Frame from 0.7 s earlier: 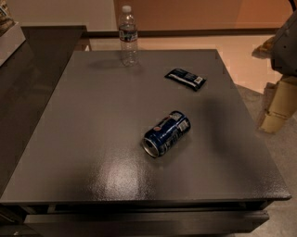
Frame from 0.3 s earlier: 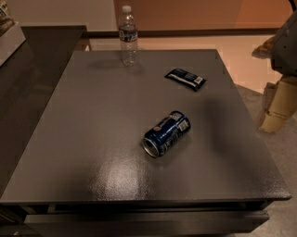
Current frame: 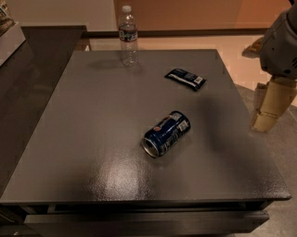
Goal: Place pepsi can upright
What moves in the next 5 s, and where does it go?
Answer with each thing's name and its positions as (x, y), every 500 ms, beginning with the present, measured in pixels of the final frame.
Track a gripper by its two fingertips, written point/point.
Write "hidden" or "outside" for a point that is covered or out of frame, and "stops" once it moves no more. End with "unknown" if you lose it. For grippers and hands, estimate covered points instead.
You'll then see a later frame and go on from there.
blue pepsi can: (166, 134) (166, 134) (166, 134) (166, 134) (166, 134) (166, 134) (166, 134) (167, 134) (167, 132) (170, 125) (176, 110)
robot gripper: (243, 54)/(256, 132) (210, 60)/(233, 138) (183, 69)/(220, 144) (159, 81)/(212, 151) (146, 94)/(208, 156) (139, 105)/(207, 159) (135, 115)/(205, 162) (143, 128)/(186, 156) (147, 130)/(177, 151) (151, 121)/(175, 143) (158, 103)/(175, 125)

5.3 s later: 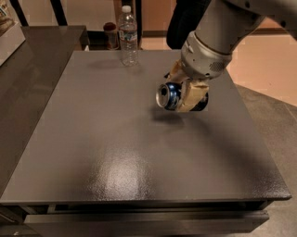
blue pepsi can: (182, 97) (186, 88) (189, 82) (192, 83) (193, 87) (191, 93) (188, 100) (186, 107) (185, 110) (186, 113) (186, 117)
robot gripper: (166, 86)/(179, 111) (174, 72)/(179, 98) (183, 63)/(180, 90) (190, 64)/(182, 89) (193, 68)/(184, 91) (192, 76)/(183, 98) (191, 84)/(181, 106) (189, 90)/(178, 111) (189, 93)/(177, 115) (190, 93)/(179, 124) (194, 85)/(183, 144)

